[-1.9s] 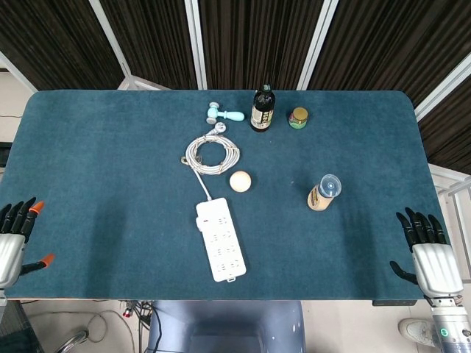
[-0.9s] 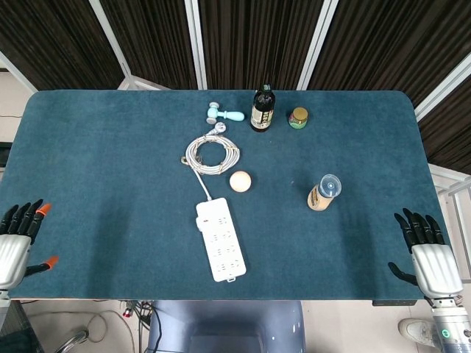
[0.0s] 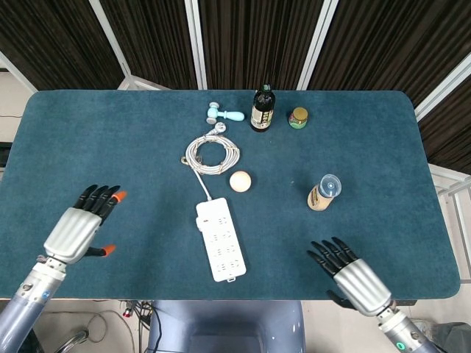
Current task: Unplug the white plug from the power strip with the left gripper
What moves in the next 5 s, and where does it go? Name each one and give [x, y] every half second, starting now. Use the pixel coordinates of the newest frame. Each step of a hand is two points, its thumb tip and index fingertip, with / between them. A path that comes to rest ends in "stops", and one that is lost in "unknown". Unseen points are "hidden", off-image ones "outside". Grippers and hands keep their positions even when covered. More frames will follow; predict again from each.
left robot hand: [115, 246]/[125, 193] [139, 244]/[155, 192] [152, 245]/[172, 195] [160, 247]/[181, 198] [165, 248]/[187, 200] [169, 247]/[191, 201] [174, 248]/[196, 203] [183, 247]/[203, 206] [193, 244]/[211, 209] [200, 242]/[218, 212] [202, 240]/[220, 213]
right robot hand: [328, 293]/[308, 252] [296, 298]/[274, 266] [274, 299]/[250, 273] [262, 298]/[237, 274] [252, 299]/[226, 275] [244, 300]/[218, 276] [241, 300]/[216, 277] [242, 300]/[216, 279] [242, 301]/[218, 280] stops

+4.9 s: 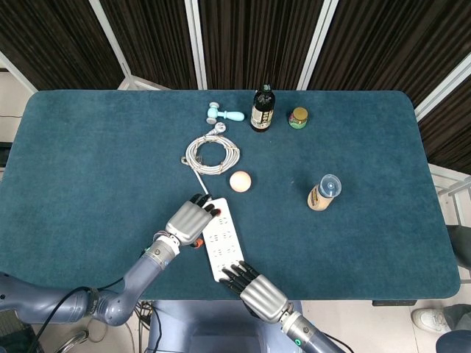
left robot hand: [202, 241]/[219, 213] [202, 237]/[218, 214] [202, 235]/[217, 215] [203, 235]/[216, 215] [204, 235]/[216, 215] [205, 235]/[217, 216] [207, 236]/[219, 217] [207, 238]/[217, 220] [203, 241]/[212, 224] stops

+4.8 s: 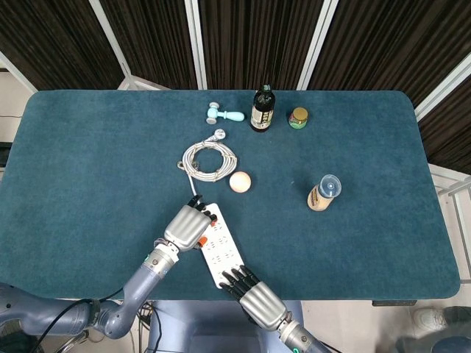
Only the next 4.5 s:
small white plug: hidden hidden hidden [200, 232] [206, 229] [207, 215] [192, 203] [169, 197] [142, 210] [136, 212]
left robot hand: [205, 239]/[213, 224] [207, 238]/[215, 223] [210, 238]/[217, 224] [203, 241]/[209, 227] [210, 236]/[215, 224] [212, 223]/[215, 211] [195, 210]/[198, 197] [171, 203]/[174, 191] [156, 206]/[164, 171] [131, 212]/[137, 164]
right robot hand: [243, 307]/[220, 285] [242, 308]/[219, 285] [242, 308]/[220, 286] [241, 310]/[219, 288] [241, 310]/[219, 288] [240, 310]/[218, 287] [245, 304]/[221, 273] [251, 276]/[231, 246] [273, 250]/[259, 216] [321, 241]/[315, 202]

